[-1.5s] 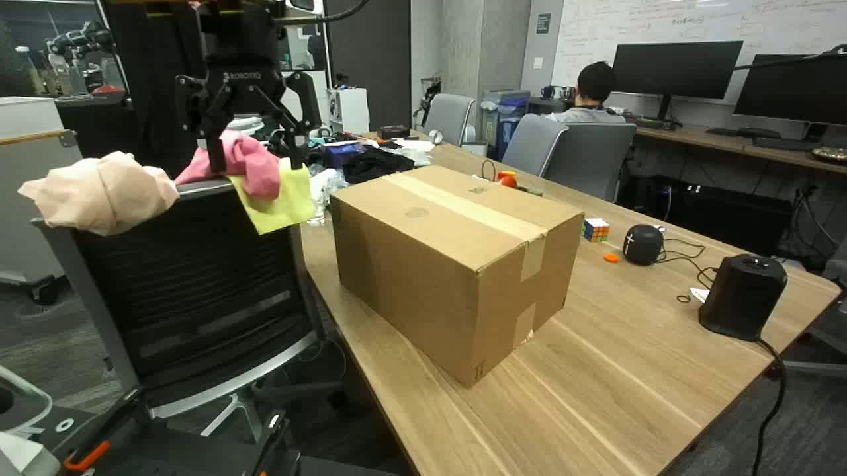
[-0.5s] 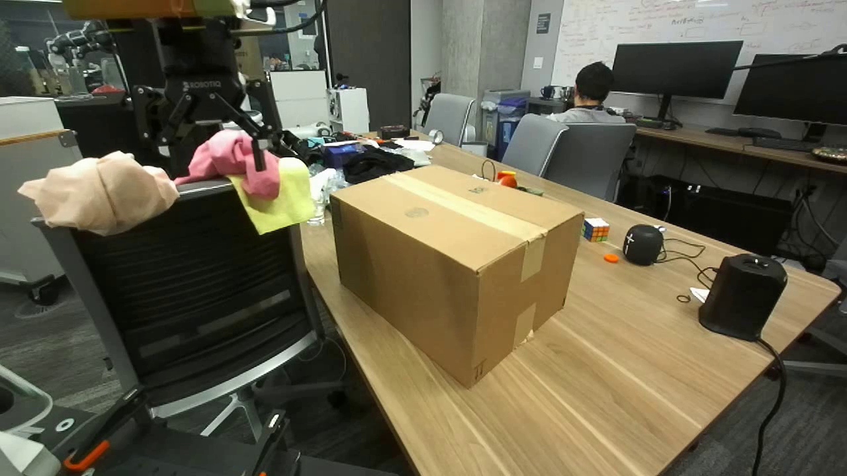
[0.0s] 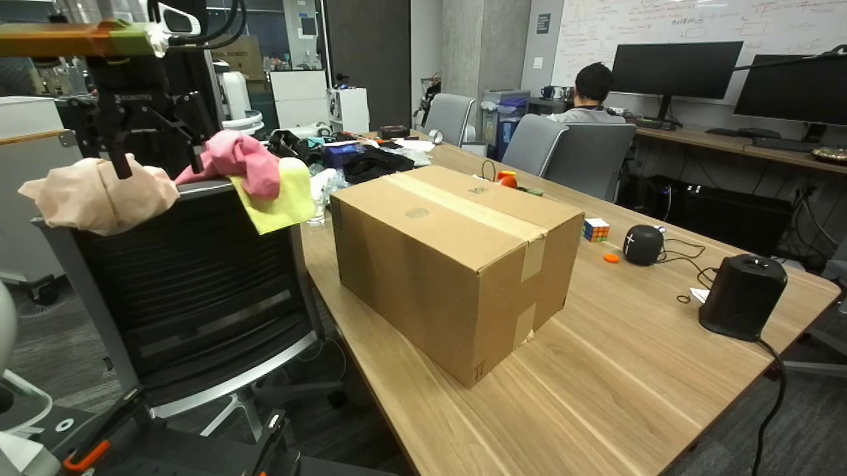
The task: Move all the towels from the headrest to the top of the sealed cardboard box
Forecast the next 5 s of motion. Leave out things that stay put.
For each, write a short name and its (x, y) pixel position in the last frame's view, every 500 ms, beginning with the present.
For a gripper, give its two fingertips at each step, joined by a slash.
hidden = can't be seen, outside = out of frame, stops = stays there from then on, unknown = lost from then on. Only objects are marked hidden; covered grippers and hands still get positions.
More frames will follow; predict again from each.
peach towel: (102, 193) (102, 193) (102, 193) (102, 193) (102, 193) (104, 197) (103, 201) (101, 195) (103, 160) (116, 109) (138, 69)
gripper: (197, 173)/(130, 178) (166, 178)/(102, 182) (128, 182)/(61, 187) (108, 186)/(38, 190) (108, 182)/(40, 186) (122, 191)/(56, 200) (116, 202)/(79, 207) (102, 203)/(93, 205) (101, 141)/(92, 143) (104, 63)/(95, 65) outside

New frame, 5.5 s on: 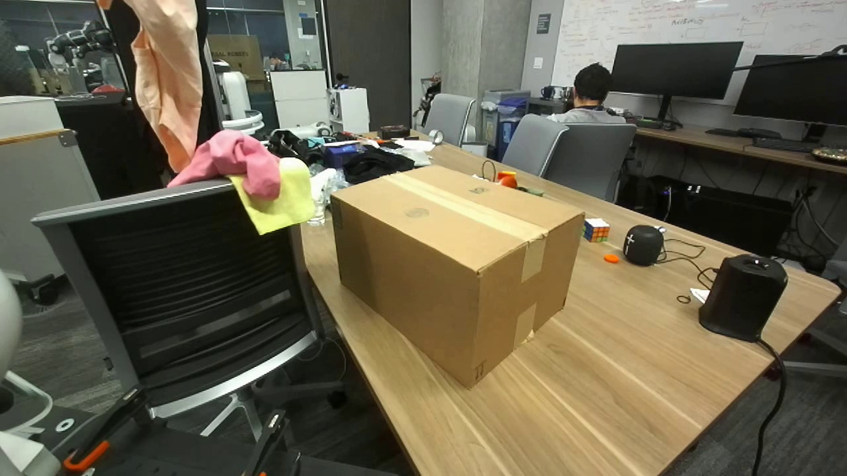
peach towel: (165, 69) (215, 64) (335, 70) (403, 76) (440, 83) (446, 87) (447, 175) (447, 205) stops
gripper: outside outside outside outside outside outside outside/(419, 1) (409, 6)/(369, 38) (310, 61)/(265, 88) (239, 98)/(190, 121) (223, 128)/(175, 148)

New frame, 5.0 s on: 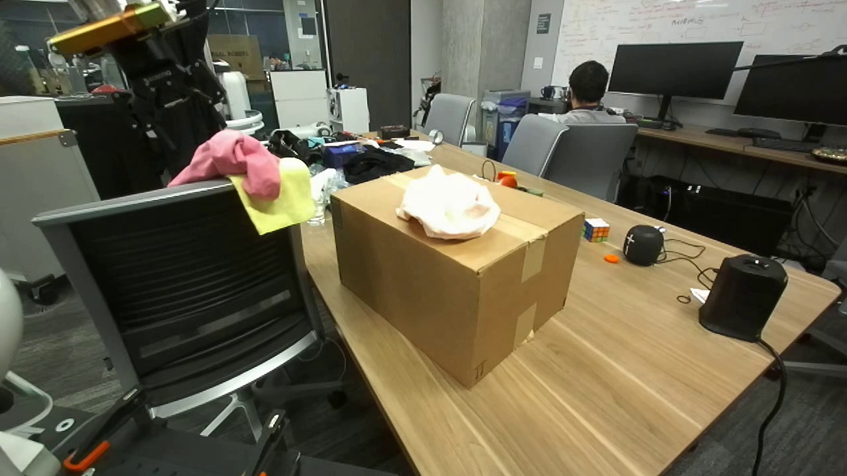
pink towel: (236, 163) (236, 163) (236, 163) (236, 163) (237, 164) (238, 165) (234, 161) (216, 103) (218, 38) (312, 39) (380, 57)
gripper: (223, 128)/(175, 148) (220, 143)/(173, 161) (221, 143)/(178, 160) (234, 140)/(195, 160) (237, 148)/(203, 169) (232, 159)/(219, 167) (225, 152)/(223, 153) (208, 80)/(205, 81) (212, 15)/(210, 17) (304, 14)/(302, 16) (398, 10)/(396, 13)

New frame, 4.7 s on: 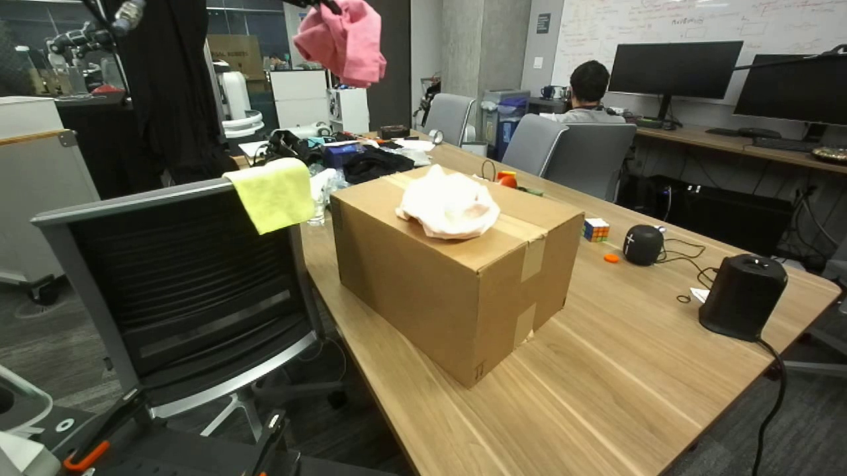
pink towel: (343, 40) (399, 66) (447, 94) (449, 135) (450, 176) (451, 209) stops
gripper: (341, 16)/(339, 17) (418, 4)/(416, 7) outside/(433, 8) outside/(410, 31) (371, 30)/(343, 61) (294, 58)/(254, 81) (224, 95)/(170, 107) (207, 127)/(152, 140) (219, 146)/(170, 161) (224, 158)/(179, 173) (226, 163)/(182, 178)

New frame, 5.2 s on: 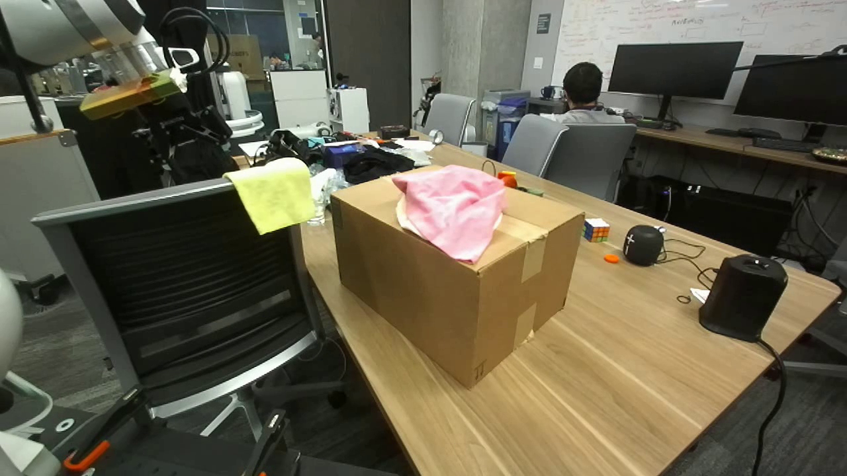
yellow towel: (273, 194) (273, 194) (274, 194) (275, 193) (278, 193) (277, 191) (273, 164) (268, 125) (273, 96) (320, 86) (391, 64)
gripper: (229, 164)/(187, 178) (242, 162)/(203, 177) (259, 160)/(223, 176) (273, 162)/(239, 177) (272, 166)/(246, 178) (266, 169)/(258, 172) (259, 151)/(255, 153) (251, 82)/(247, 84) (266, 57)/(262, 60) (317, 52)/(313, 55) (389, 22)/(386, 26)

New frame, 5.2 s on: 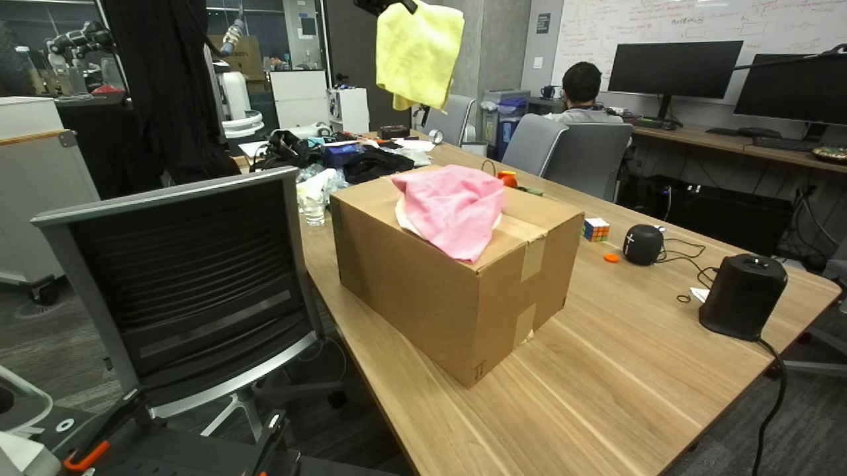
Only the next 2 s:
yellow towel: (418, 56) (439, 143) (439, 180) stops
gripper: (414, 11)/(412, 15) (439, 6)/(429, 23) (419, 33)/(394, 63) (358, 72)/(321, 97) (308, 44)/(252, 64)

